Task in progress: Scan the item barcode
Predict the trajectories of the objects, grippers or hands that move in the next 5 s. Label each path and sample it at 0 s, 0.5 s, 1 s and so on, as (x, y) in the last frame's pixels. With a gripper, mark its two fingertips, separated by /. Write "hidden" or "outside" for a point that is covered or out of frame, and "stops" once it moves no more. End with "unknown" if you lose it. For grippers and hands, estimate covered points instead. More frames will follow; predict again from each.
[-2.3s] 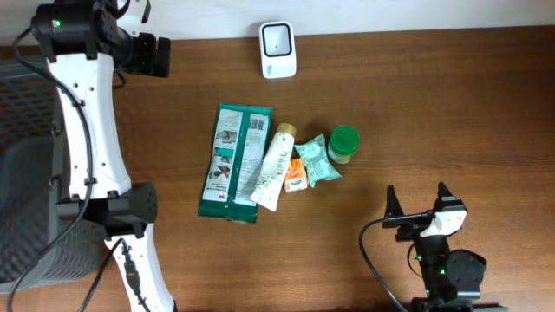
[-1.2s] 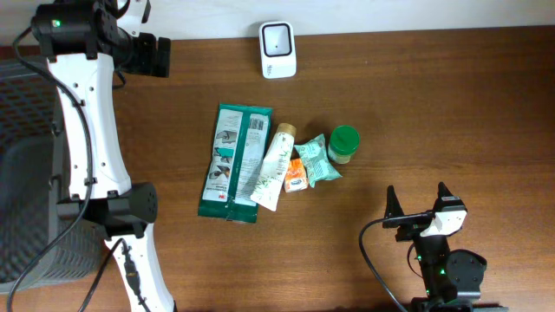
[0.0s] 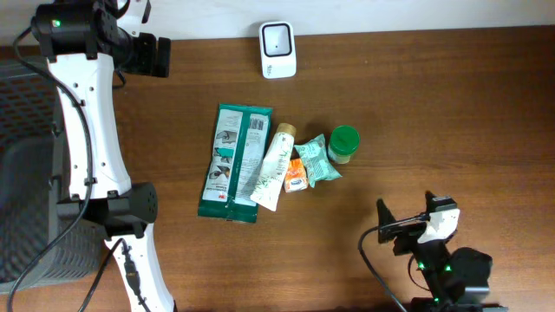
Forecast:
robot's right gripper: (382, 200)/(423, 192) (393, 189)/(438, 184) (392, 193)/(437, 188) (388, 189)/(432, 185) (390, 179)/(434, 176) (390, 177)/(434, 174) (390, 177)/(434, 174) (376, 143)/(414, 147) (339, 120)/(375, 118) (331, 132)/(365, 141) (334, 142)/(357, 148)

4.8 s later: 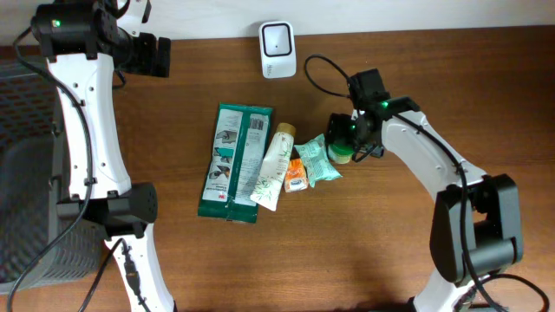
small jar with green lid: (342, 145) (350, 143) (361, 149) (366, 151) (367, 149) (366, 148) (366, 148) (363, 142) (359, 133) stops
robot's right gripper: (329, 137)/(362, 146) (340, 144)/(361, 139) (358, 151)/(372, 131) (354, 120)/(390, 119) (353, 135)/(389, 144) (355, 129)/(393, 140) (351, 138)/(384, 148) (357, 129)/(380, 127) (350, 139)/(368, 112) (346, 115)/(379, 123) (349, 127)/(377, 136)

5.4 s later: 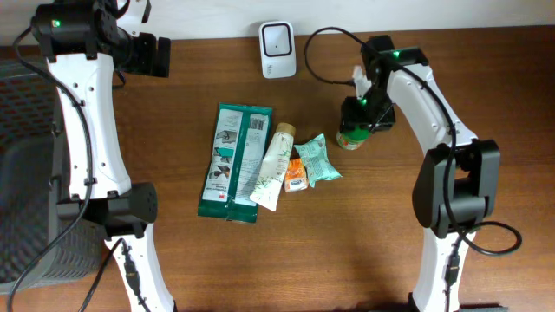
small jar with green lid: (353, 132) (355, 131) (354, 132) (354, 132) (354, 132) (354, 132) (354, 132) (334, 111) (314, 91) (295, 61) (282, 16)
robot's right gripper: (344, 131)/(365, 130) (358, 136)/(374, 123) (344, 137)/(367, 124) (371, 118)/(418, 99) (379, 136)/(425, 127) (345, 130)/(373, 114) (342, 135)/(366, 118) (343, 136)/(364, 122) (330, 113)/(343, 109) (310, 67)/(312, 70) (275, 14)/(290, 1)

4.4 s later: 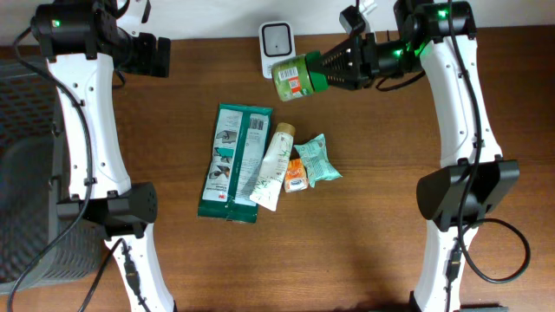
small jar with green lid: (299, 76) (283, 19) hidden hidden (365, 102) (418, 139) (432, 105) (408, 133) stops
robot's right gripper: (314, 68)/(314, 75) (275, 26)/(291, 16) (275, 25)/(284, 10) (278, 24)/(290, 10) (366, 96)/(382, 92) (404, 138)/(427, 142) (419, 91)/(447, 95) (396, 125)/(430, 130) (405, 86)/(450, 90) (330, 119)/(367, 111) (330, 120)/(367, 112)

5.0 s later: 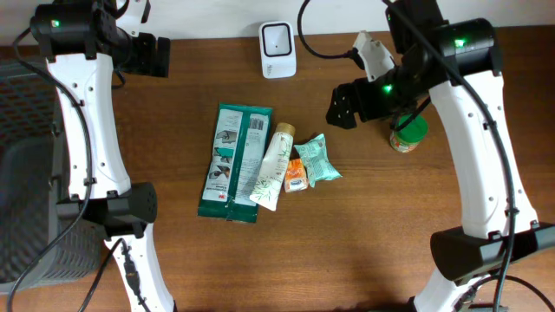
small mint-green packet: (317, 160) (317, 160) (317, 160) (317, 160) (317, 160) (317, 160) (317, 160) (317, 160) (319, 161) (328, 161) (339, 160)
robot's right gripper: (330, 121)/(367, 113) (326, 126)/(361, 118) (314, 153)/(347, 148) (314, 168)/(337, 166) (313, 172)/(336, 170) (314, 175)/(333, 175) (330, 147)/(347, 148) (332, 163)/(352, 165) (318, 169)/(331, 170) (334, 158)/(334, 158) (340, 169)/(368, 172)

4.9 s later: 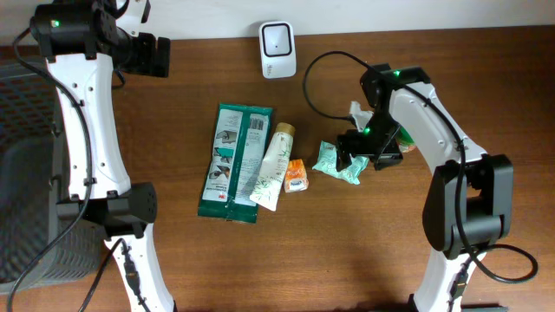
small jar with green lid: (408, 133) (408, 133) (408, 133) (408, 133) (408, 133) hidden (408, 133) (408, 133) (408, 133) (414, 128) (424, 120)
small mint-green packet: (340, 162) (334, 152) (327, 148) (325, 153) (332, 81) (291, 12) (290, 20) (296, 34) (357, 107) (391, 141) (409, 149)
robot's right gripper: (340, 169)/(373, 168) (334, 156)/(353, 162) (338, 142)/(355, 146) (337, 151)/(338, 151) (362, 92)/(363, 92) outside (293, 18)/(293, 18) (289, 11)/(290, 11) (366, 101)/(366, 101) (421, 139)/(421, 139) (392, 115)/(416, 118)

